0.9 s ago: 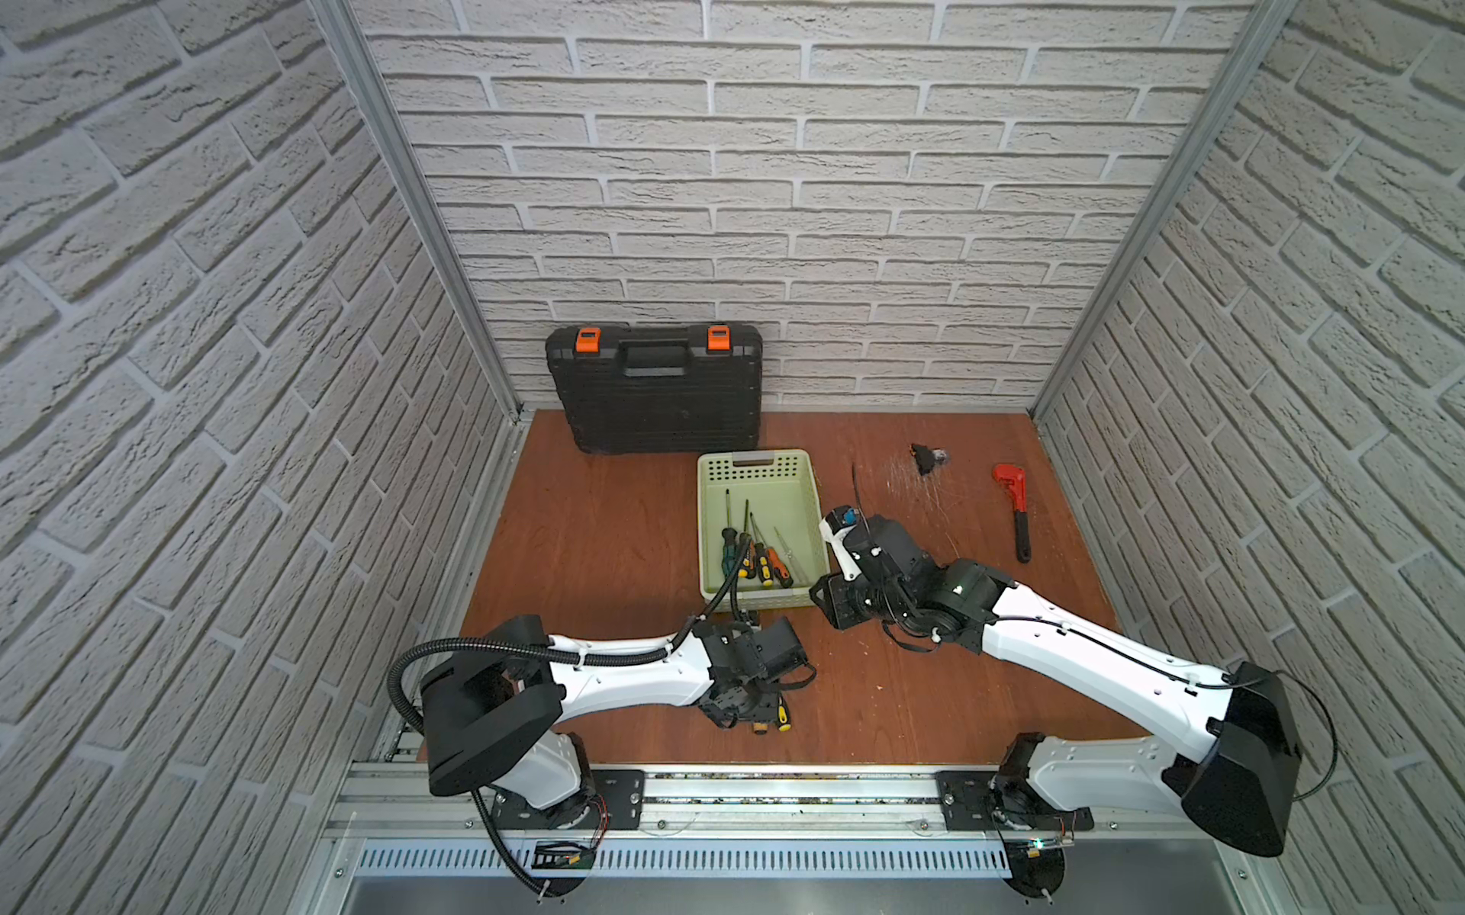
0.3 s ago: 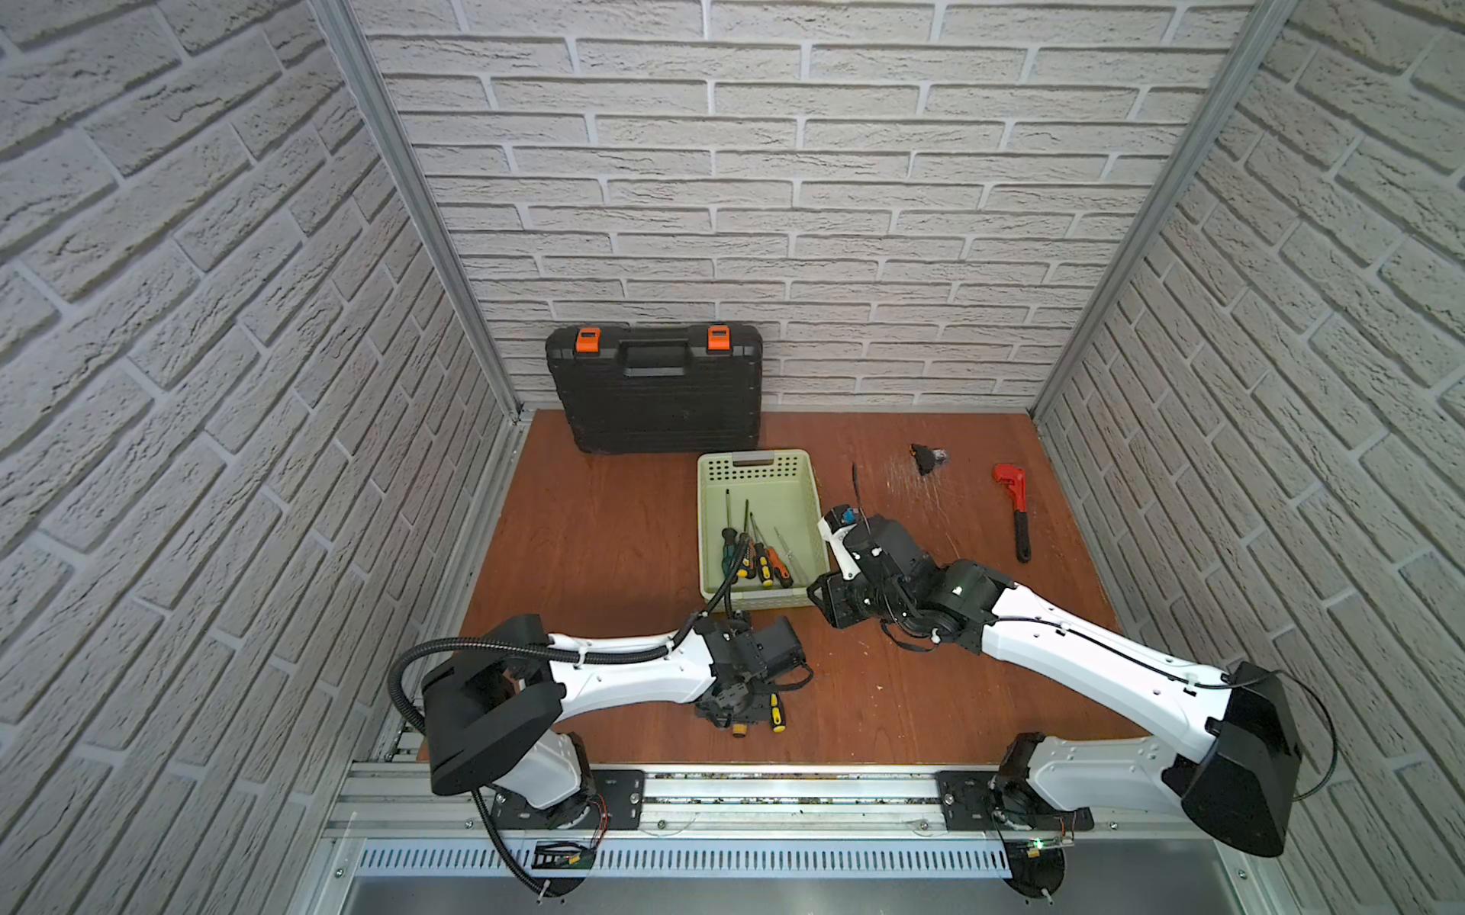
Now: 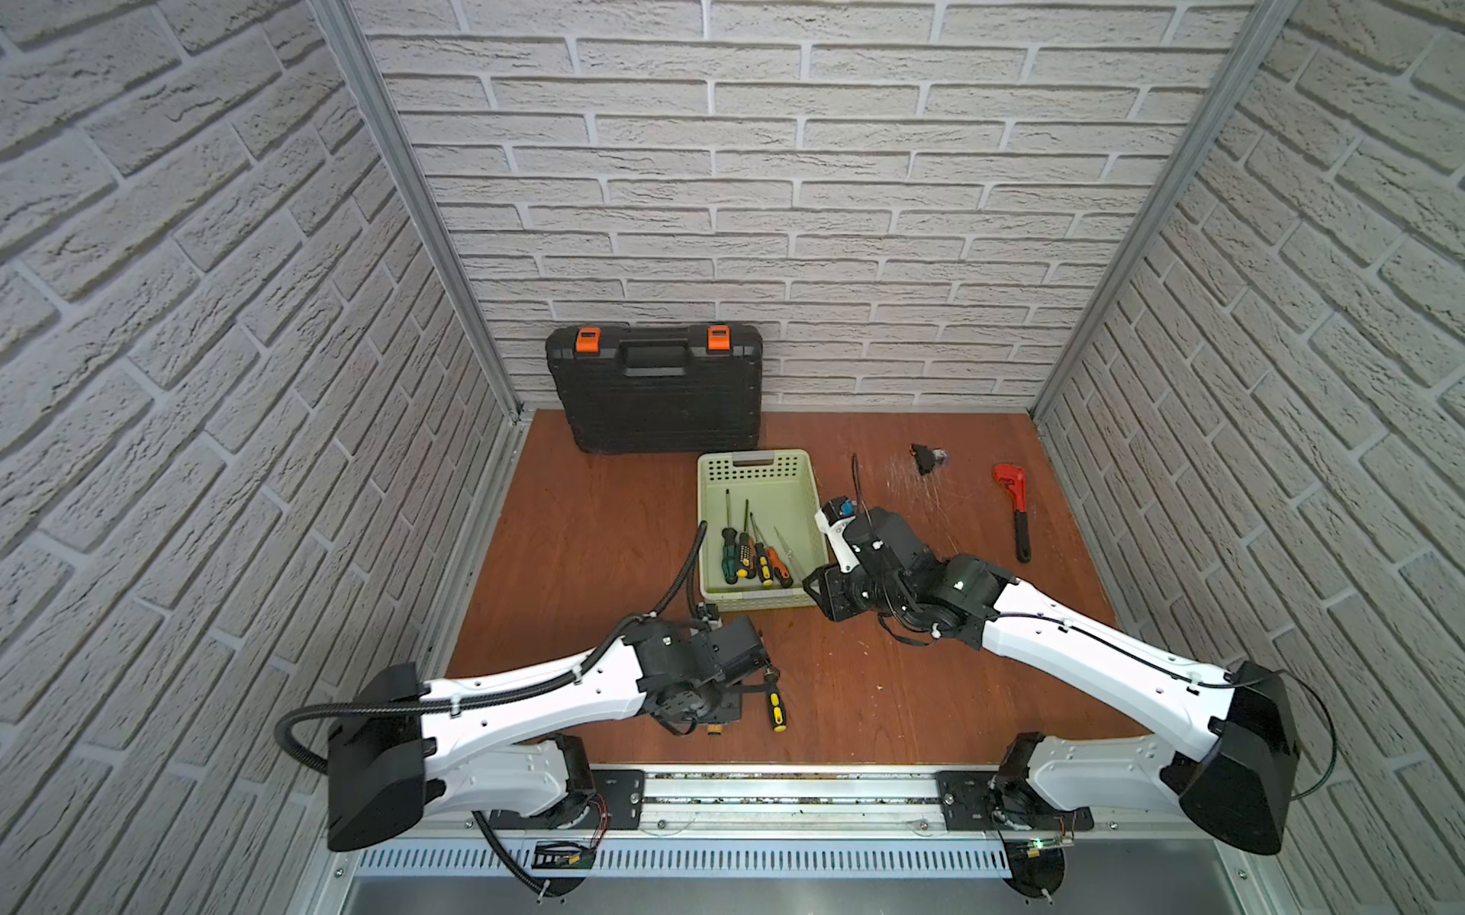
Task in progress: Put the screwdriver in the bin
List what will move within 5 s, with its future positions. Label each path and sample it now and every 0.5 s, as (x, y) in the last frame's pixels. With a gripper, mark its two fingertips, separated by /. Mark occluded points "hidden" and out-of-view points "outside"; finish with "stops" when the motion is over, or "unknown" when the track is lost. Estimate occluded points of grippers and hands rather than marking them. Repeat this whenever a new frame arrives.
orange-yellow handled screwdriver: (714, 691) hidden (785, 522) (798, 534) stops
robot's left gripper: (710, 706)/(723, 705) (708, 559)/(722, 557) (789, 538)/(800, 537) (803, 551)/(814, 550) (800, 555)/(816, 553) (787, 521)/(810, 518) (709, 575)/(738, 572) (667, 585)/(698, 579) (661, 587)/(692, 580) (651, 587)/(683, 579) (630, 574)/(662, 563)
robot's right gripper: (801, 587)/(820, 581) (794, 576)/(812, 570) (828, 575)/(848, 569) (833, 584)/(853, 578) (831, 585)/(852, 579) (827, 576)/(849, 570) (791, 649)/(818, 638) (757, 706)/(787, 693) (757, 712)/(780, 702) (760, 713)/(772, 708) (789, 721)/(800, 712)

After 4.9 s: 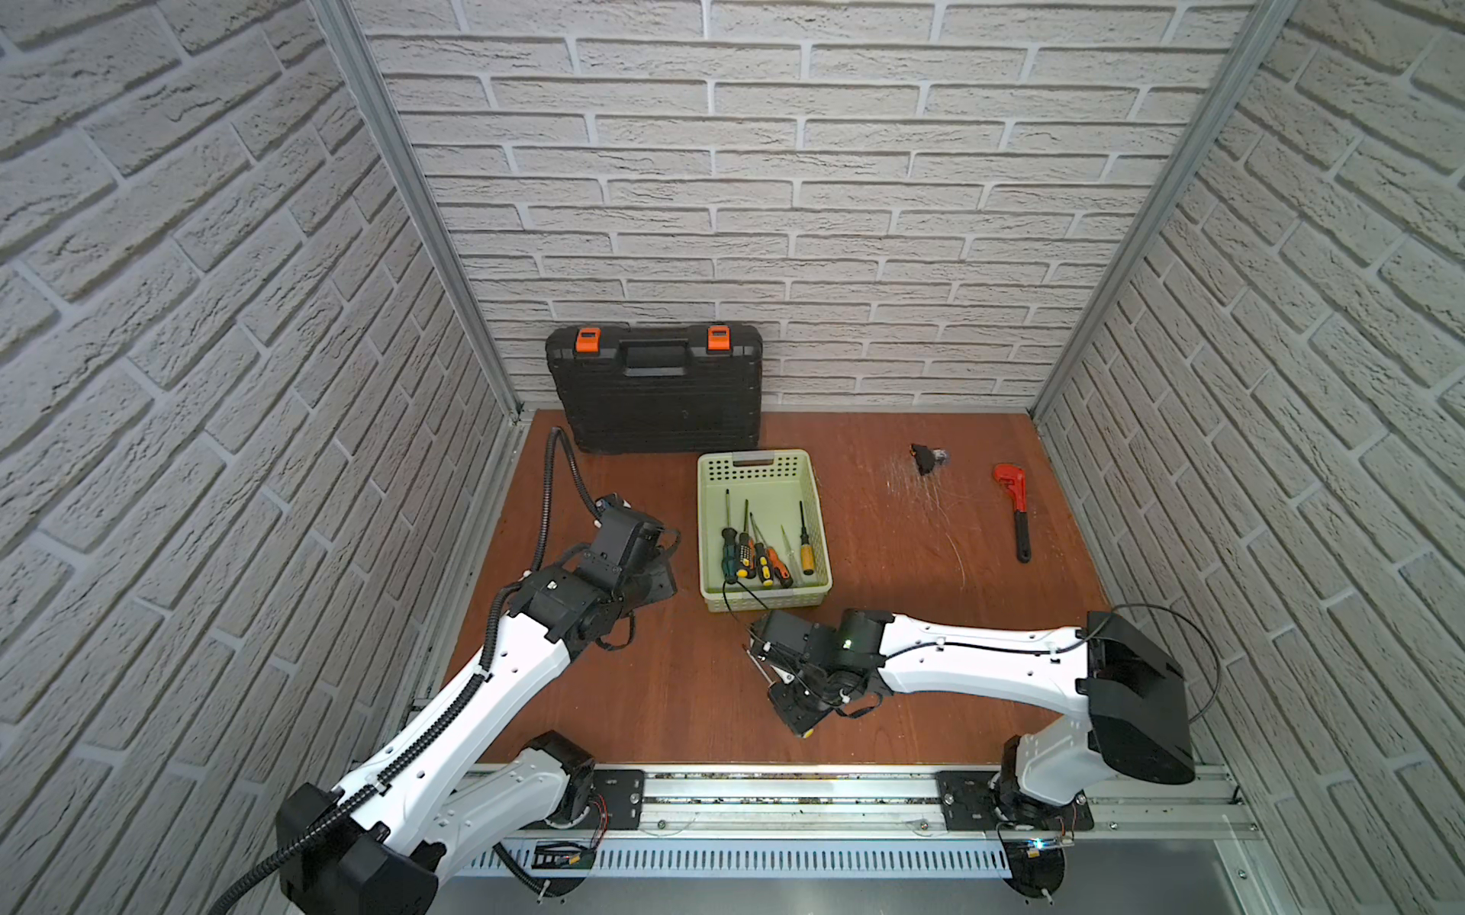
black and yellow screwdriver: (778, 691) (764, 599) hidden hidden (786, 548) stops
robot's left gripper: (636, 577)/(668, 566) (618, 565)/(650, 552) (611, 563)/(643, 549) (609, 565)/(641, 552) (603, 570)/(636, 555) (601, 569)/(635, 554) (597, 548)/(658, 527) (574, 516)/(633, 499) (549, 547)/(606, 539) stops
robot's right gripper: (781, 721)/(792, 713) (750, 648)/(761, 641) (758, 546)/(769, 544) (780, 539)/(791, 538) (783, 555)/(794, 554) (782, 563)/(795, 561) (775, 536)/(792, 533) (845, 455)/(906, 440) (918, 536)/(974, 530) (909, 549)/(961, 544) (909, 537)/(961, 533)

